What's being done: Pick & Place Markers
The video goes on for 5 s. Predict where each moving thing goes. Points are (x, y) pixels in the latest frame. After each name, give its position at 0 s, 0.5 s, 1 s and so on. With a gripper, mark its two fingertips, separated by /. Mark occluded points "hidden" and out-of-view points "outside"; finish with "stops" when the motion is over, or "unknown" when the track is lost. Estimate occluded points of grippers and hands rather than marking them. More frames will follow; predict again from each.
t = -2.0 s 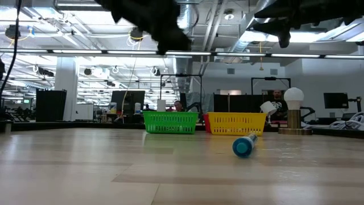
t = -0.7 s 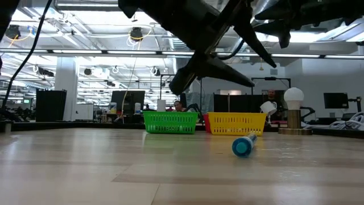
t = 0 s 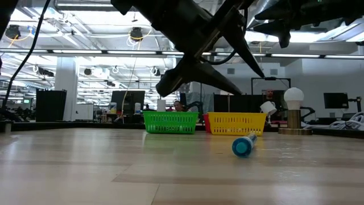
teal-capped marker: (245, 144) (245, 144) (245, 144) (245, 144) (245, 144) (245, 144) (239, 145) (216, 141) (199, 140) (182, 138) (182, 138)
robot's left gripper: (242, 92)/(261, 74) (252, 83)/(270, 63) (257, 68)/(276, 47) (239, 105)/(260, 91) (230, 125)/(253, 114) (230, 147)/(254, 138) (211, 166)/(235, 160) (193, 166)/(215, 163) (170, 155)/(189, 156) (171, 155)/(190, 156) (175, 150)/(194, 151)

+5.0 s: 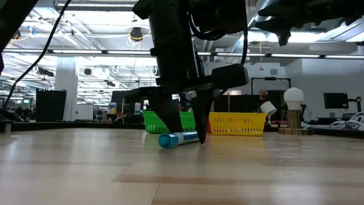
teal-capped marker: (182, 138) (182, 138) (182, 138) (183, 138) (184, 138) (178, 61) (178, 12) (177, 74) (172, 96) (162, 110) (171, 108)
robot's left gripper: (175, 150)/(194, 151) (175, 150)/(191, 151) (175, 151)/(189, 151) (175, 151)/(188, 151) (177, 151)/(185, 151) (186, 72)/(191, 69) (184, 16)/(186, 11) (184, 74)/(185, 73) (178, 99)/(178, 98) (167, 114)/(167, 114) (174, 112)/(174, 112)
robot's right gripper: (258, 15)/(255, 24) outside/(279, 10) (296, 15)/(290, 26) (303, 31)/(294, 43) (301, 40)/(293, 51) (301, 40)/(293, 51) (301, 40)/(293, 51) (302, 42)/(294, 52) (302, 49)/(295, 59) stops

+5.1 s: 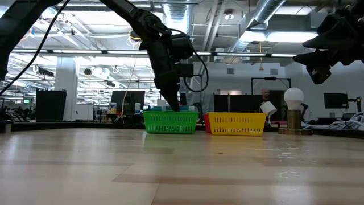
teal-capped marker: (173, 108) (172, 109) (172, 129) stops
robot's left gripper: (177, 111)/(177, 112) (176, 112)/(175, 112) (176, 112)/(176, 112) (181, 73)/(183, 70) outside outside outside outside (90, 20)/(81, 5) (93, 39)/(84, 26) (96, 42)/(89, 30)

